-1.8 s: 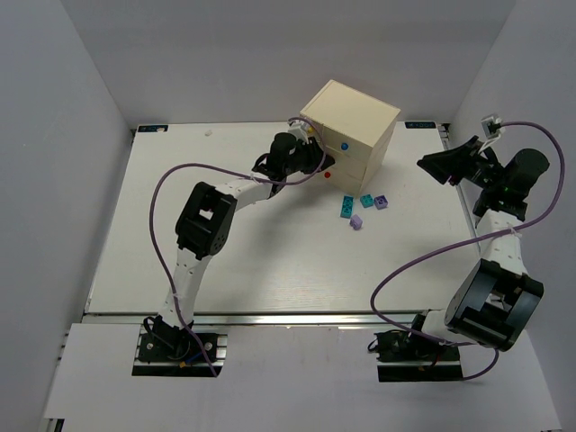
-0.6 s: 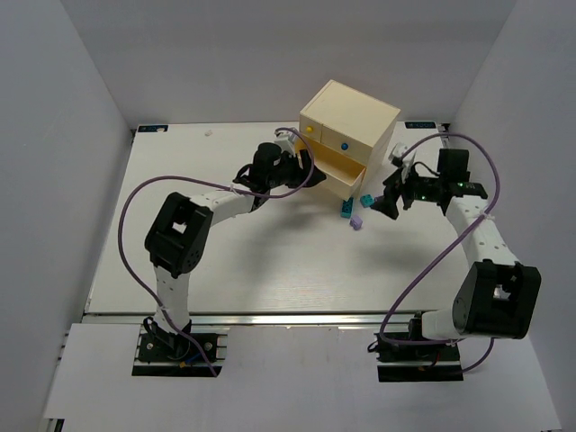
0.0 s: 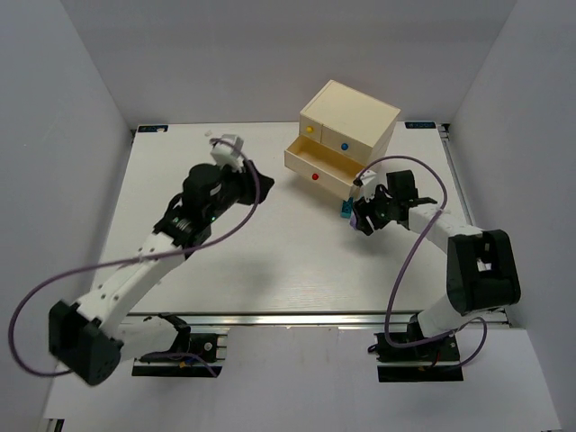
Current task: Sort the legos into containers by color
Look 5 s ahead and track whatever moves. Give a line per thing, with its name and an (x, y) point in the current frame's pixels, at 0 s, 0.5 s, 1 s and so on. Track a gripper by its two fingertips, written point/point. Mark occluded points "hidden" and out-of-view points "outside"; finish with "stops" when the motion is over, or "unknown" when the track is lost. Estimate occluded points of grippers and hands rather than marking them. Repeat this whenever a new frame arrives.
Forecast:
light purple lego brick: (356, 222) (356, 209) (355, 195) hidden hidden (341, 172) stops
square purple lego brick: hidden hidden (381, 203) (381, 203) (381, 203) (381, 203) (381, 203) (381, 203) (382, 200) (385, 193) (385, 186)
robot's left gripper: (260, 177)/(272, 179) (225, 206)/(243, 208) (222, 205)/(240, 208) (227, 207)/(244, 211) (231, 208)/(249, 213) (234, 209)/(249, 214) stops
robot's right gripper: (357, 226)/(370, 215) (354, 219)/(358, 216) (355, 210)/(359, 206) (340, 166)/(343, 162) (335, 172)/(351, 159) (386, 180)/(399, 176) (385, 194)/(400, 190) (379, 202)/(397, 198) (375, 207)/(391, 202) (379, 206)/(387, 203) (383, 190)/(392, 184)

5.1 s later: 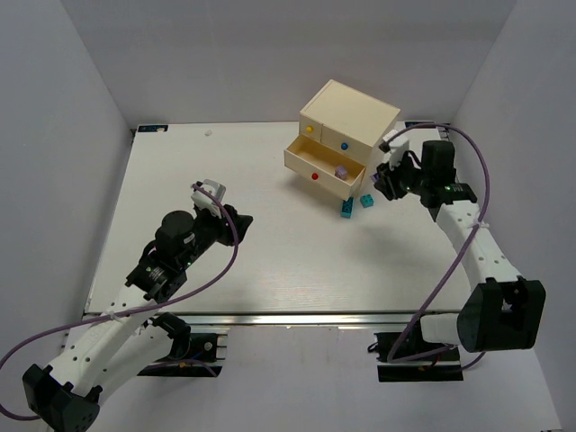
square purple lego brick: (376, 179) (353, 176) (336, 174) (336, 175) (336, 174) (339, 172) hidden hidden hidden hidden hidden
robot's left gripper: (238, 211)/(252, 217) (239, 211)/(253, 217) (269, 215)/(278, 218) (303, 191)/(305, 191) (314, 180)/(318, 178) (317, 178)/(322, 176) (323, 168)/(328, 166) (328, 162)/(333, 160) (321, 180)/(323, 179) (324, 171)/(330, 168) (326, 169)/(330, 167)
robot's right gripper: (375, 184)/(383, 178) (337, 169)/(345, 163) (326, 173)/(346, 158) (364, 89)/(366, 88) (376, 100)/(391, 100) (390, 97)/(400, 98) (389, 102)/(391, 102) (389, 104)/(393, 104) (390, 105)/(397, 105) (391, 108)/(398, 107) (394, 108)/(402, 108)

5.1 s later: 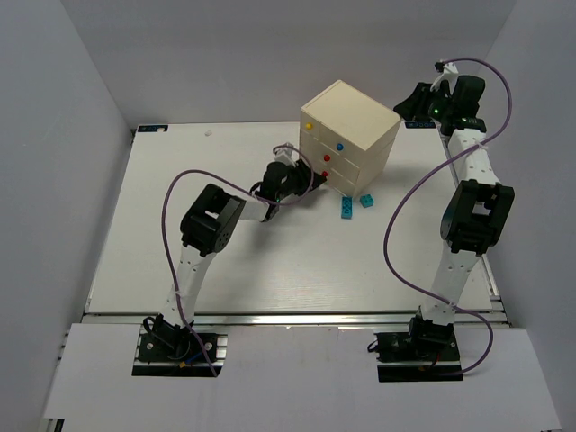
cream drawer with red knob: (329, 158) (327, 158) (325, 158) (325, 157) (325, 157) (324, 157) (321, 160) (320, 160) (320, 160) (319, 159) (318, 156)
cream drawer with red knob: (328, 174) (325, 174) (323, 174) (323, 174) (323, 173) (320, 174) (315, 178) stops
robot's left gripper: (319, 181)/(325, 178) (317, 182)/(324, 180) (319, 176)/(322, 175) (315, 174)/(321, 172) (319, 172)/(322, 171) (312, 177)/(315, 176) (301, 185)/(307, 184) (290, 180)/(296, 178) (267, 178)/(277, 176) (234, 200)/(249, 201) (214, 208)/(233, 210)
robot's right gripper: (394, 109)/(403, 109) (390, 124)/(399, 124) (390, 126)/(399, 127) (391, 126)/(399, 127) (391, 126)/(400, 127) (391, 128)/(400, 129) (390, 131)/(404, 132) (386, 175)/(394, 171) (348, 224)/(363, 207) (341, 222)/(356, 207) (343, 221)/(355, 210)

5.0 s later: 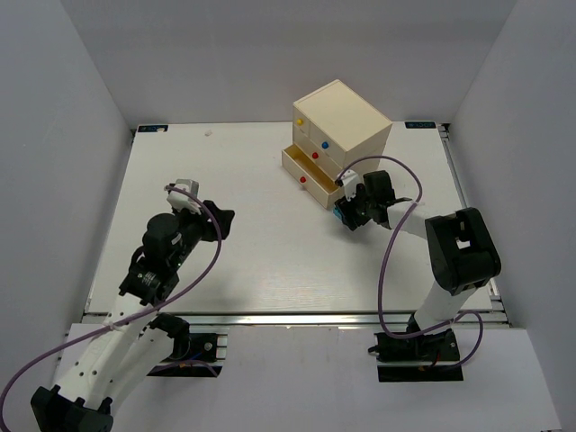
long teal lego brick: (344, 215) (346, 215) hidden hidden (316, 167) (319, 168) (321, 174) hidden hidden (328, 185) (328, 185)
robot's right gripper: (344, 220)/(355, 211) (350, 227)/(356, 220) (333, 202)/(339, 193) (314, 187)/(319, 177) (322, 176)/(325, 167) (326, 178)/(328, 169) (327, 182)/(328, 173) (328, 184)/(328, 172) (325, 177)/(326, 173) (367, 183)/(382, 175) (369, 214)/(389, 212)

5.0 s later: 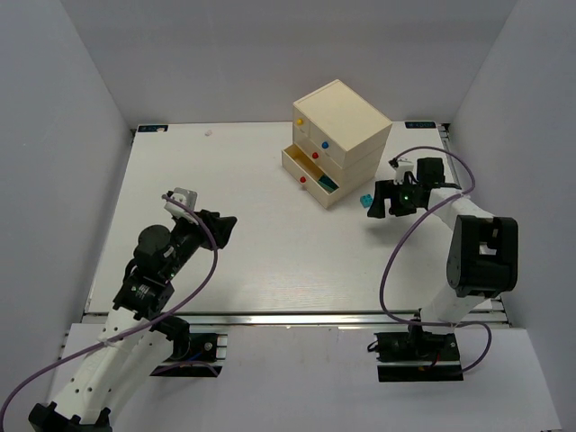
small teal lego brick: (366, 201) (366, 201) (366, 201) (367, 199) (362, 216) hidden hidden (323, 176) (327, 175) hidden hidden
robot's left gripper: (220, 213)/(235, 217) (221, 213)/(237, 218) (221, 213)/(237, 218) (221, 213)/(237, 218) (221, 213)/(237, 218) (219, 212)/(235, 217) (206, 210)/(224, 213) (205, 210)/(223, 213) (205, 210)/(222, 213) (205, 210)/(222, 213) (217, 211)/(217, 211)
robot's right gripper: (368, 214)/(388, 211) (359, 209)/(377, 202) (362, 205)/(377, 200) (365, 203)/(373, 200) (362, 222)/(366, 213) (316, 210)/(317, 200) (319, 183)/(318, 173) (322, 182)/(320, 173) (328, 178)/(326, 170) (331, 181)/(327, 167) (324, 166)/(323, 158)

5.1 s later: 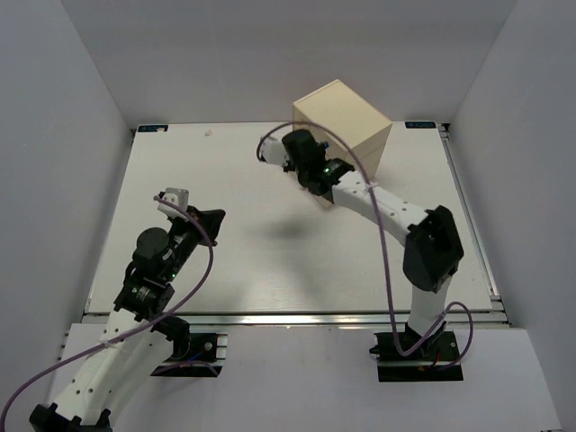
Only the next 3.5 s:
robot's left gripper: (224, 210)/(224, 210) (268, 207)/(280, 203) (289, 190)/(295, 186) (293, 192)/(301, 185) (299, 185)/(305, 179) (307, 178)/(311, 173) (311, 175)/(315, 171) (287, 185)/(294, 177)
robot's right gripper: (314, 150)/(316, 144) (380, 88)/(401, 83) (388, 112)/(404, 114) (379, 111)/(386, 112) (379, 119)/(383, 119) (382, 119)/(383, 119) (376, 124)/(384, 123) (396, 120)/(413, 122)

